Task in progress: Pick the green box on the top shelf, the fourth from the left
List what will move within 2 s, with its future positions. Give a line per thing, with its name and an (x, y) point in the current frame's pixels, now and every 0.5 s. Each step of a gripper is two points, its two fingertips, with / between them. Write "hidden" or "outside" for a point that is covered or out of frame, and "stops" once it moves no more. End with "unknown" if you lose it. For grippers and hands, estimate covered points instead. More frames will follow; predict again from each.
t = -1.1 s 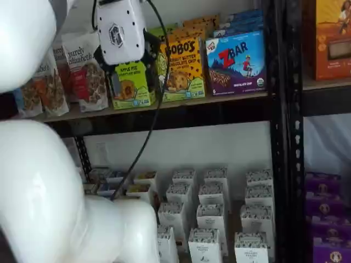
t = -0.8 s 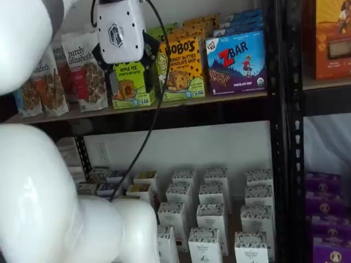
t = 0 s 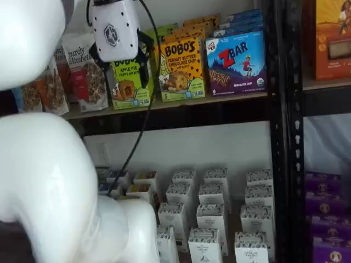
black two-finger gripper with white body: (108, 91)/(144, 88) (104, 85)/(138, 83) (104, 77)/(136, 75) (105, 71)/(135, 68) (108, 66)/(137, 63)

